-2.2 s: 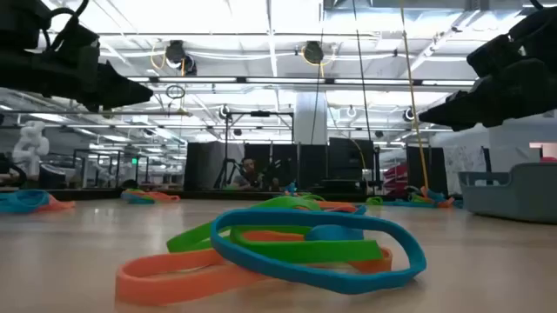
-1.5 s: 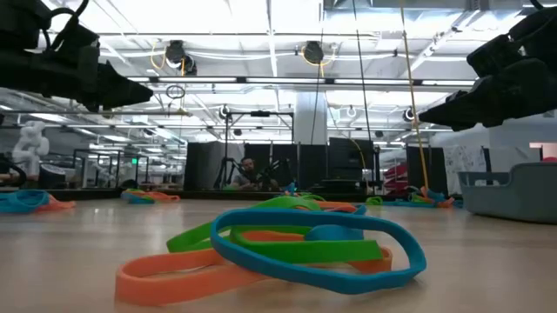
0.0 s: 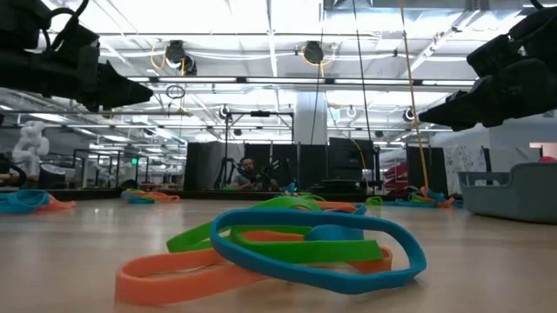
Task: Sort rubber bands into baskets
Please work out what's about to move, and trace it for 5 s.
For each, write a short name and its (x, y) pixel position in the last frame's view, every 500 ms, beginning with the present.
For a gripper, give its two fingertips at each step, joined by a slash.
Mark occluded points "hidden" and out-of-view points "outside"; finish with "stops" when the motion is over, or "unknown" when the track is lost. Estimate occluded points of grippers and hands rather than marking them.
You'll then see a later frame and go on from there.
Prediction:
orange rubber band: (329, 207) (329, 207) (329, 207) (329, 207) (329, 207) (329, 207) (329, 207) (329, 207) (328, 207) (326, 202) (336, 156)
robot's left gripper: (149, 98)/(151, 94) (150, 96)/(151, 92) (151, 96)/(150, 84) (153, 60)/(147, 48) (177, 64)/(171, 54) (190, 62)/(178, 53) (193, 86)/(178, 80) (194, 84)/(179, 77) (194, 85)/(179, 78) (185, 83)/(169, 76) (168, 71)/(152, 63)
robot's right gripper: (426, 114)/(417, 118) (425, 112)/(417, 116) (422, 91)/(414, 102) (402, 44)/(396, 57) (344, 25)/(338, 39) (314, 100)/(307, 108) (334, 184)/(323, 185) (345, 206)/(337, 204) (341, 205)/(337, 204) (341, 204)/(340, 204) (333, 146)/(333, 146)

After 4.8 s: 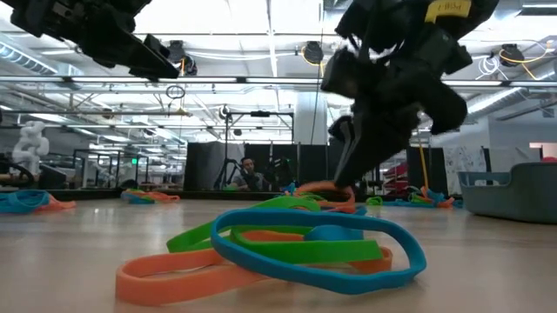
orange rubber band: (325, 195) (353, 99) hidden hidden hidden hidden hidden hidden hidden hidden hidden
robot's left gripper: (174, 74)/(159, 66) (163, 69)/(148, 62) (171, 69)/(159, 64) (186, 53)/(173, 43) (191, 71)/(179, 60) (185, 65)/(170, 53) (185, 66)/(169, 55) (180, 76)/(165, 65) (178, 80)/(163, 68) stops
robot's right gripper: (335, 180)/(335, 180) (367, 74)/(367, 74) outside outside outside outside outside (369, 91)/(366, 101) (325, 137)/(328, 141) (319, 170)/(324, 174) (304, 190)/(309, 192)

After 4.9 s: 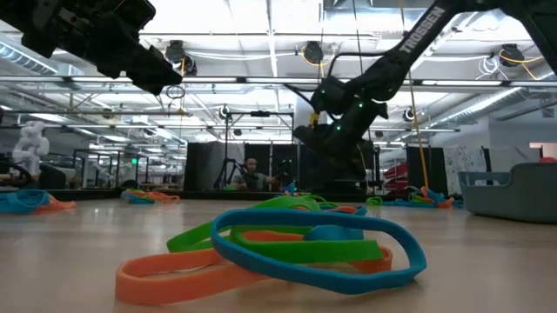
orange rubber band: (291, 194) (291, 194) (293, 192) (294, 189) (297, 173) (302, 178) (298, 196) (298, 196) (298, 196) (301, 184) (305, 172)
green rubber band: (300, 196) (300, 195) (299, 195) (298, 192) (298, 177) (301, 195) (301, 195) (301, 195) (301, 195) (303, 185) (306, 175)
robot's left gripper: (179, 79)/(163, 69) (193, 103)/(191, 101) (195, 120)/(193, 119) stops
robot's right gripper: (304, 187)/(309, 189) (306, 199)/(311, 201) (310, 200)/(310, 200) (306, 187)/(306, 187) (298, 164)/(298, 164) (299, 165)/(300, 165) (301, 170)/(304, 171) (304, 181)/(314, 182) (304, 207)/(313, 207) (309, 195)/(309, 195) (304, 168)/(304, 168)

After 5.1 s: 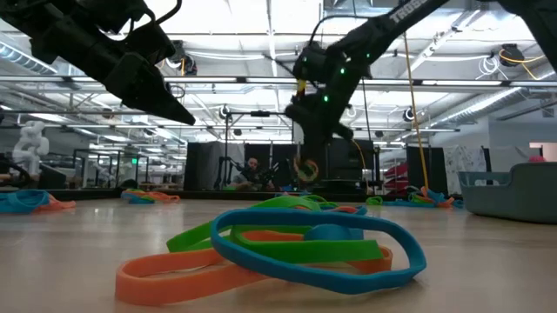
orange rubber band: (305, 170) (296, 185) (293, 187) (295, 175) (304, 138) (316, 134) (359, 142) (475, 109) hidden hidden hidden
green rubber band: (306, 173) (299, 190) (298, 194) (298, 192) (299, 188) (297, 195) stops
robot's left gripper: (194, 121)/(192, 120) (194, 121)/(192, 120) (194, 121)/(192, 120) (194, 121)/(192, 120) (193, 123)/(191, 121) (192, 123)/(190, 122) (197, 115)/(193, 111) (210, 67)/(201, 55) (233, 53)/(218, 40) (233, 44)/(214, 29) (233, 45)/(214, 30)
robot's right gripper: (301, 158)/(301, 158) (293, 183)/(293, 183) (287, 183)/(289, 184) (289, 172)/(289, 172) (303, 122)/(303, 122) (311, 150)/(311, 150) (351, 132)/(351, 132) (475, 101)/(475, 101) outside outside outside

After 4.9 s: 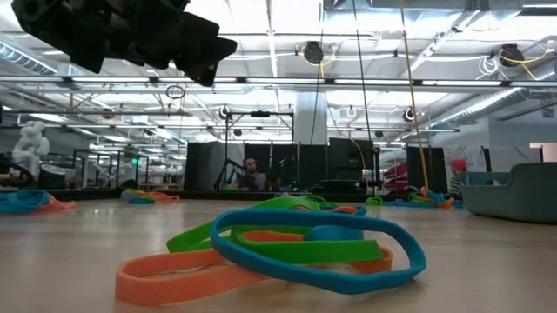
orange rubber band: (55, 203) (55, 203) (55, 203) (55, 203) (55, 203) (55, 203) (55, 204) (55, 204) (55, 204) (99, 172) (144, 140)
robot's left gripper: (233, 45)/(214, 30) (234, 66)/(218, 53) (208, 106)/(202, 102) (168, 148)/(170, 150) (130, 172)/(133, 171) (58, 186)/(60, 181) (42, 191)/(44, 187) (45, 196)/(48, 193) (45, 200)/(46, 198) (62, 188)/(62, 188) (147, 125)/(147, 125)
robot's right gripper: outside outside outside (457, 92)/(441, 107) (271, 63)/(265, 72) (269, 110)/(266, 113) (274, 116)/(271, 119) (274, 118)/(272, 120) (275, 118)/(272, 121) (275, 118)/(272, 121) (240, 89)/(239, 92)

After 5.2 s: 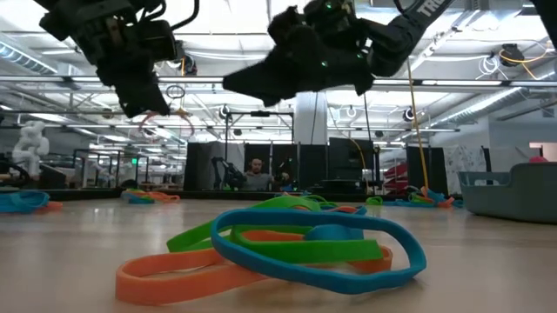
orange rubber band: (166, 127) (183, 109) (185, 100) (194, 105) (228, 108) (321, 96) (394, 77) hidden hidden hidden hidden
robot's left gripper: (166, 110)/(166, 110) (176, 93)/(176, 93) (181, 84)/(181, 84) (185, 89)/(184, 86) (188, 103)/(182, 94) (182, 105)/(178, 102) (190, 94)/(186, 89) (193, 84)/(188, 79) (200, 59)/(192, 53) stops
robot's right gripper: (223, 77)/(222, 80) (193, 80)/(194, 83) (194, 84)/(194, 85) (196, 88)/(196, 88) (217, 91)/(217, 91) (310, 92)/(310, 92) (436, 77)/(436, 77) outside outside outside outside

